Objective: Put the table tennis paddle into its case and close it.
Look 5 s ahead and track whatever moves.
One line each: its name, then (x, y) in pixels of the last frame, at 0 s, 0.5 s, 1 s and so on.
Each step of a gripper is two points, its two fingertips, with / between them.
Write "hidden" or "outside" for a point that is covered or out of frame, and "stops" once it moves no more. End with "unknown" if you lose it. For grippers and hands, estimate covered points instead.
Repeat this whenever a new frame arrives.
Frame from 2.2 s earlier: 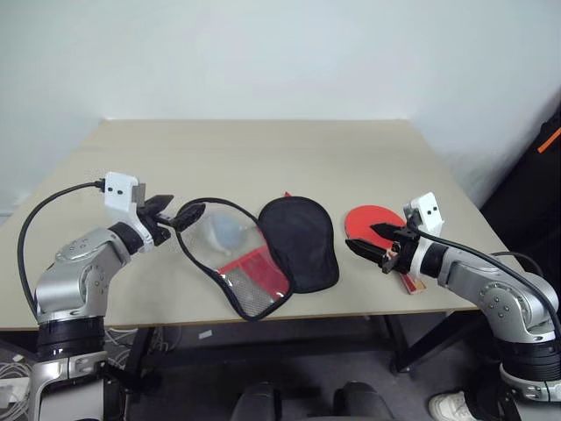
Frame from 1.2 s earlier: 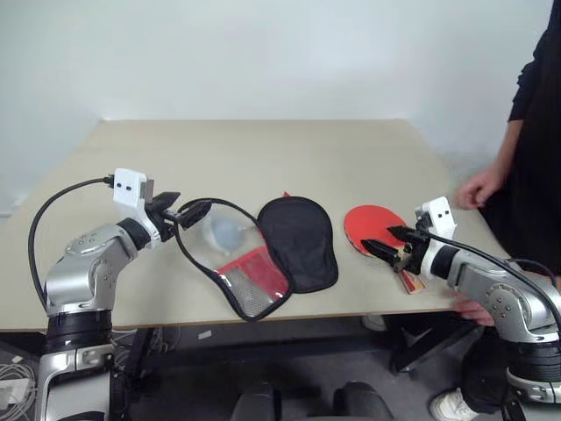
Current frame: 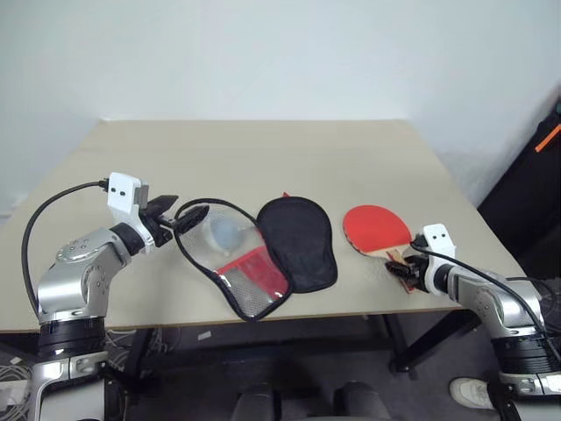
red table tennis paddle: (380, 239) (352, 221) (309, 212) (296, 230) (299, 228) stops
red and black paddle case: (260, 252) (259, 252) (261, 251) (261, 250) (261, 251) (261, 251) (262, 251) (262, 250) (283, 238) (295, 238) (302, 240)
left gripper: (209, 206)/(178, 196) (211, 207)/(181, 197) (212, 206)/(181, 196) (212, 206)/(181, 196) (211, 206)/(180, 196) (205, 205)/(173, 193) (181, 207)/(148, 196) (187, 231)/(165, 224) (249, 223)/(236, 215) (281, 243)/(270, 236) (294, 267)/(284, 259)
right gripper: (386, 264)/(405, 258) (362, 248)/(376, 244) (321, 242)/(333, 237) (308, 258)/(320, 251) (310, 254)/(322, 248) (315, 244)/(332, 235) (335, 221)/(359, 208) (356, 211)/(379, 197) (358, 210)/(382, 195) (359, 206)/(383, 193) (359, 204)/(383, 191)

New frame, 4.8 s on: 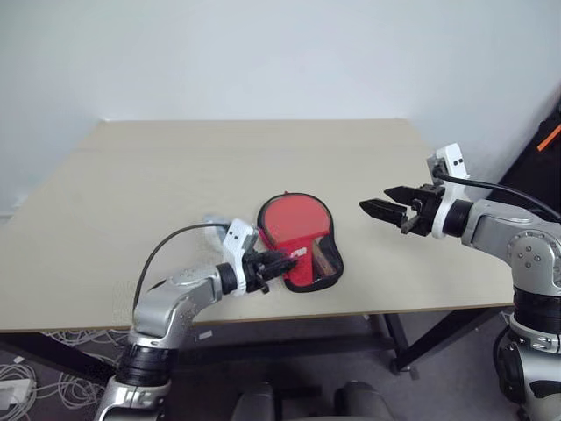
red table tennis paddle: (300, 229) (301, 229) (301, 229) (302, 229) (303, 229) (303, 229) (304, 229) (317, 240) (320, 257) (313, 266) (312, 268)
red and black paddle case: (300, 240) (302, 240) (302, 240) (302, 240) (304, 240) (304, 240) (306, 240) (322, 251) (324, 268) (316, 280) (314, 281)
blue and white plush zipper charm: (224, 232) (224, 232) (224, 232) (224, 232) (226, 232) (226, 232) (227, 232) (241, 233) (248, 234) stops
left gripper: (297, 261)/(286, 254) (297, 268)/(287, 263) (301, 269)/(292, 269) (305, 270)/(297, 275) (309, 260)/(292, 277) (311, 258)/(292, 276) (302, 271)/(296, 276) (331, 284)/(324, 289) (331, 309)/(325, 313) (314, 326)/(309, 328) (298, 304)/(290, 306)
right gripper: (359, 203)/(384, 191) (357, 204)/(381, 192) (353, 205)/(378, 195) (350, 206)/(375, 197) (345, 208)/(371, 199) (342, 208)/(368, 200) (339, 206)/(364, 197) (337, 203)/(362, 194) (334, 203)/(359, 195) (327, 207)/(352, 199) (319, 210)/(344, 200)

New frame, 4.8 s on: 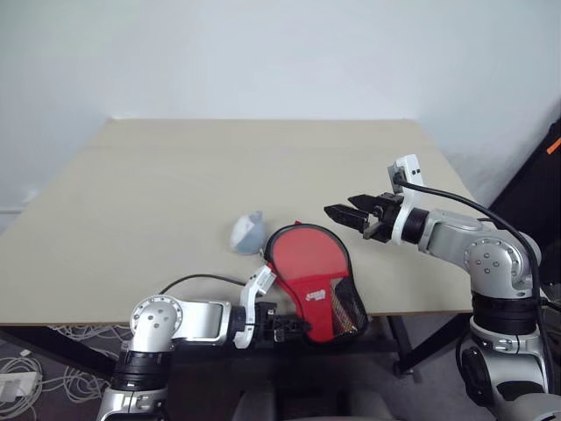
blue and white plush zipper charm: (248, 235) (247, 235) (245, 236) (245, 236) (247, 236) (250, 237) (252, 240) (253, 242) (249, 239) (239, 224) (240, 211)
left gripper: (311, 326)/(306, 329) (279, 272)/(265, 273) (247, 217)/(224, 216) (238, 194)/(211, 192) (253, 211)/(229, 209) (260, 217)/(237, 214) (265, 226)/(242, 223) (267, 233)/(245, 230) (258, 229)/(244, 230) (244, 214)/(234, 216) (244, 201)/(236, 203)
right gripper: (323, 208)/(348, 198) (312, 212)/(337, 202) (301, 216)/(326, 205) (290, 224)/(315, 212) (286, 244)/(307, 231) (288, 252)/(305, 240) (290, 251)/(305, 240) stops

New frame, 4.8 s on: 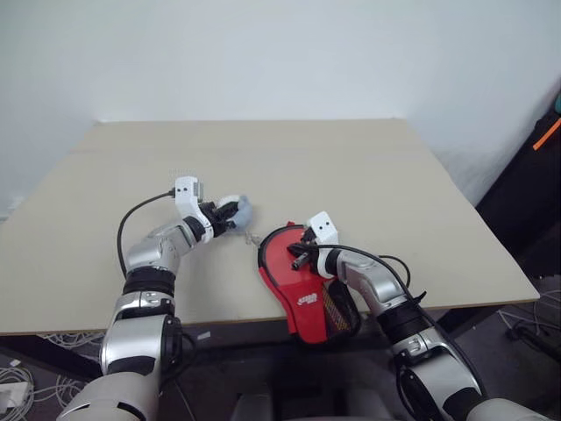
blue and white plush zipper charm: (233, 214) (250, 206) (267, 197) (284, 191) (306, 199) (313, 224) (305, 225) (306, 230) (297, 232) (296, 233) (288, 234)
left gripper: (238, 204)/(229, 206) (254, 196)/(246, 198) (271, 188)/(262, 190) (288, 182)/(280, 185) (311, 192)/(303, 193) (314, 222)/(311, 216) (294, 228)/(297, 200) (285, 206)/(275, 192) (285, 231)/(279, 228) (278, 246)/(274, 242) (273, 242)/(269, 240)
right gripper: (288, 247)/(302, 239) (288, 248)/(302, 239) (288, 248)/(302, 239) (288, 248)/(302, 239) (288, 248)/(302, 239) (287, 249)/(301, 240) (285, 254)/(300, 245) (300, 258)/(314, 246) (307, 236)/(328, 215) (290, 236)/(312, 218) (282, 243)/(304, 225)

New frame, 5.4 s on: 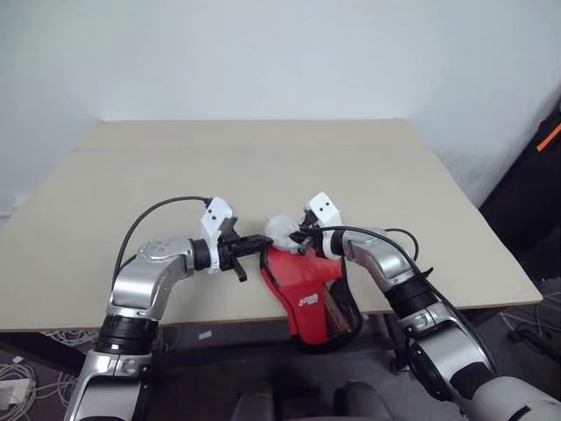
red table tennis paddle: (309, 269) (310, 269) (313, 268) (313, 268) (314, 268) (315, 268) (316, 268) (317, 270) (318, 273) (318, 276) (320, 277)
red and black paddle case: (310, 285) (312, 285) (314, 284) (314, 284) (315, 283) (315, 283) (316, 283) (317, 285) (317, 289) (317, 292) (319, 293)
blue and white plush zipper charm: (284, 232) (294, 213) (297, 205) (303, 205) (322, 204) (355, 212) (374, 234) (383, 253) (386, 271) (388, 289) (383, 307)
left gripper: (273, 240)/(268, 238) (289, 242)/(283, 240) (308, 245)/(303, 243) (315, 242)/(310, 240) (316, 243)/(311, 241) (316, 244)/(311, 241) (318, 245)/(313, 242) (319, 246)/(314, 243) (320, 248)/(315, 245) (322, 250)/(316, 246) (328, 255)/(322, 251)
right gripper: (289, 235)/(299, 228) (298, 217)/(307, 212) (302, 208)/(311, 203) (308, 208)/(318, 204) (327, 206)/(336, 202) (361, 214)/(371, 208) (381, 237)/(391, 229) (390, 257)/(400, 248) (394, 275)/(403, 264) (397, 292)/(406, 281) (393, 313)/(402, 300)

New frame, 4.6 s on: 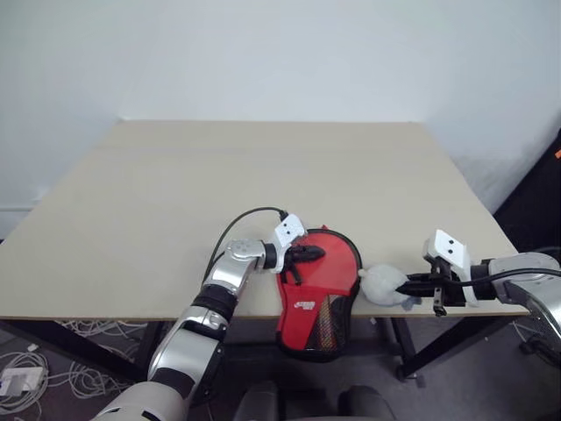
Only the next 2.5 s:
blue and white plush zipper charm: (387, 286) (382, 313) (377, 339) (364, 354) (349, 359) (335, 364)
left gripper: (325, 253)/(319, 249) (328, 255)/(322, 252) (331, 258)/(325, 254) (326, 258)/(317, 249) (320, 258)/(306, 243) (314, 259)/(295, 236)
right gripper: (395, 289)/(405, 278) (392, 320)/(401, 306) (389, 351)/(398, 333) (385, 344)/(397, 349) (378, 324)/(395, 355) (372, 303)/(394, 360)

